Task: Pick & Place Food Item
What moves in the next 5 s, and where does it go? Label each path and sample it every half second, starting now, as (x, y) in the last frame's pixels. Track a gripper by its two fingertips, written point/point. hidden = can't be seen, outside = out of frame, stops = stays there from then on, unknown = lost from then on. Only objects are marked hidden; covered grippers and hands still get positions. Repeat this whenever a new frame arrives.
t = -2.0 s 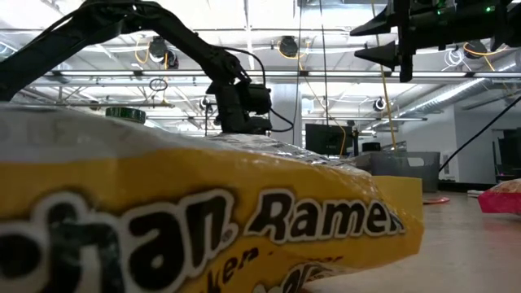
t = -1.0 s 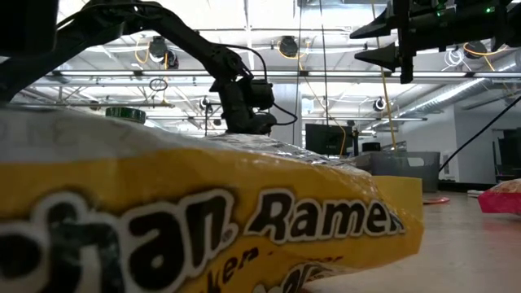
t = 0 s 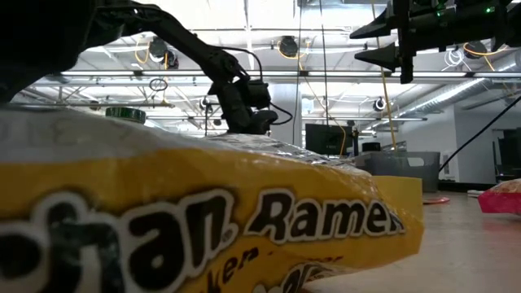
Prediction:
robot's left gripper: (254, 166)/(260, 162) (241, 170)/(251, 167) (253, 166)/(263, 163) (264, 158)/(274, 155) (259, 156)/(269, 155) (266, 126)/(274, 124) (248, 33)/(254, 24) (205, 7)/outside (181, 2)/outside (184, 29)/(184, 12) (193, 31)/(195, 14)
robot's right gripper: (350, 39)/(355, 57) (350, 41)/(355, 59) (350, 42)/(355, 60) (350, 44)/(355, 62) (350, 45)/(355, 63) (350, 45)/(355, 63) (350, 43)/(355, 61) (347, 48)/(353, 67) (334, 64)/(341, 84) (328, 64)/(334, 84) (327, 64)/(333, 84)

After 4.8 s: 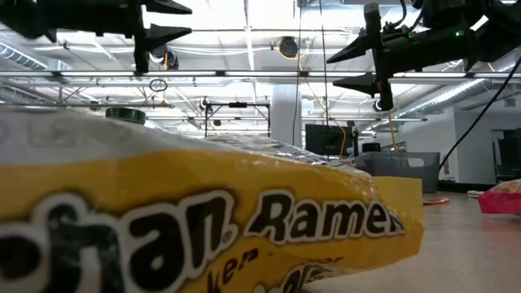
robot's left gripper: (193, 27)/(193, 9) (194, 20)/(193, 1) (172, 28)/(169, 3) (138, 48)/(130, 13) (183, 39)/(180, 8) (180, 28)/outside (163, 75)/(150, 37) (250, 53)/(239, 6) (241, 137)/(230, 100) (197, 160)/(180, 121) (205, 174)/(185, 137)
robot's right gripper: (327, 64)/(333, 84) (327, 64)/(333, 84) (326, 73)/(333, 92) (327, 75)/(334, 94) (326, 73)/(331, 93) (328, 69)/(333, 91) (337, 4)/(335, 34) outside outside outside outside

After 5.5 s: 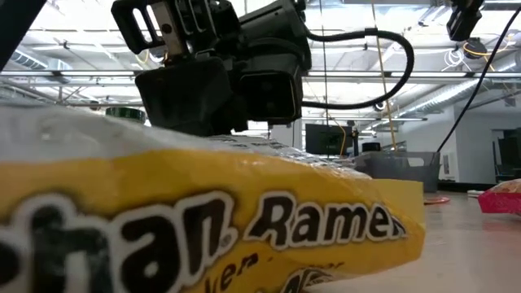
yellow ramen packet: (185, 209) (183, 211) (188, 214) (260, 162) (282, 91) (314, 13) (335, 2) hidden hidden hidden hidden
robot's left gripper: (193, 203)/(175, 166) (185, 183)/(181, 175) (192, 173)/(191, 171) (258, 91)/(258, 90) (278, 6)/(278, 6) outside outside outside outside outside outside
robot's right gripper: outside outside outside outside outside outside/(383, 8) outside/(346, 33) outside outside outside outside

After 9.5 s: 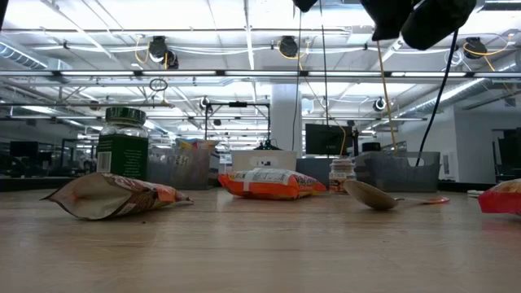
yellow ramen packet: hidden hidden hidden hidden (322, 11) (324, 4) (315, 16) (312, 15) (313, 9) stops
robot's left gripper: outside outside outside outside outside outside (285, 0)/outside outside outside outside outside

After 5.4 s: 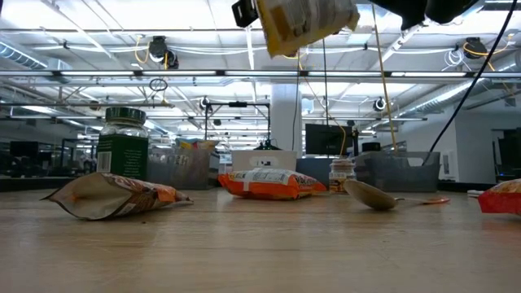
yellow ramen packet: (306, 5) (262, 37) (217, 70) (173, 103) (191, 108) (192, 121) (191, 129) (192, 138) (191, 149) (191, 157) (192, 159)
robot's left gripper: outside (232, 11)/(232, 10) (188, 48)/(188, 48) (173, 78)/(173, 78) (184, 87)/(184, 87) (195, 93)/(195, 93) (189, 106)/(189, 106) (191, 115)/(191, 115) (192, 129)/(192, 129) (191, 137)/(191, 137) (193, 139)/(193, 138)
robot's right gripper: outside outside outside outside/(292, 11) outside/(294, 20) outside/(296, 17) (301, 1)/(298, 31) (303, 7)/(299, 35) (303, 9)/(300, 37) (303, 13)/(301, 41) (305, 21)/(302, 48)

